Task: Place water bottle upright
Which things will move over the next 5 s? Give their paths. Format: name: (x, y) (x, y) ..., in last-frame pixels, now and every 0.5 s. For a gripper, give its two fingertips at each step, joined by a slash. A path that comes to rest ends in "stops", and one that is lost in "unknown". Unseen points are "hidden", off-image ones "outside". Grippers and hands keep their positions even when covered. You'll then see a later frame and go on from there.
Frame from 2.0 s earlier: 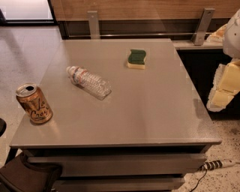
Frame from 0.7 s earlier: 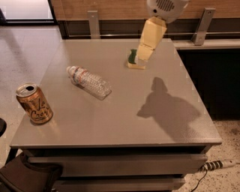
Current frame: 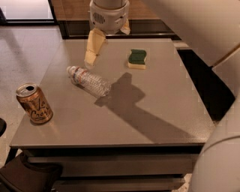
robot gripper with yellow fingers: (89, 68)/(127, 33) (84, 66)/(125, 33) (77, 63)/(121, 36) (71, 63)/(117, 40) (65, 68)/(114, 45) (66, 74)/(112, 50) (69, 83)/(111, 56) (72, 88)/(109, 59) (72, 89)/(109, 61) (69, 88)/(109, 63) (71, 88)/(106, 66)

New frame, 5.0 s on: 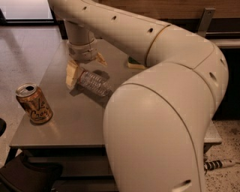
clear plastic water bottle: (90, 82) (91, 80) (91, 77) (91, 74) (94, 66) (98, 58) (105, 51) (105, 42) (99, 37) (93, 37) (89, 44)
robot gripper with yellow fingers: (71, 88)/(106, 66) (79, 85)/(99, 70) (83, 84)/(96, 71) (82, 81)/(95, 67) (83, 71)/(97, 57) (87, 62)/(101, 49) (92, 56)/(105, 43) (93, 46)/(103, 35) (87, 41)/(97, 31) (81, 41)/(91, 31) (76, 46)/(86, 36)

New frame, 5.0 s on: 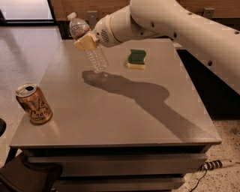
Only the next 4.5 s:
clear plastic water bottle: (89, 44) (86, 48) (87, 52) (88, 54) (89, 53) (88, 52) (86, 51) (88, 56) (91, 61) (92, 62)
robot gripper with yellow fingers: (76, 46)/(86, 36) (74, 50)/(84, 40) (75, 53)/(85, 43) (77, 55)/(86, 44) (77, 54)/(87, 44) (76, 51)/(86, 42) (74, 50)/(84, 41) (76, 56)/(88, 46) (79, 61)/(91, 52) (81, 63)/(94, 53)

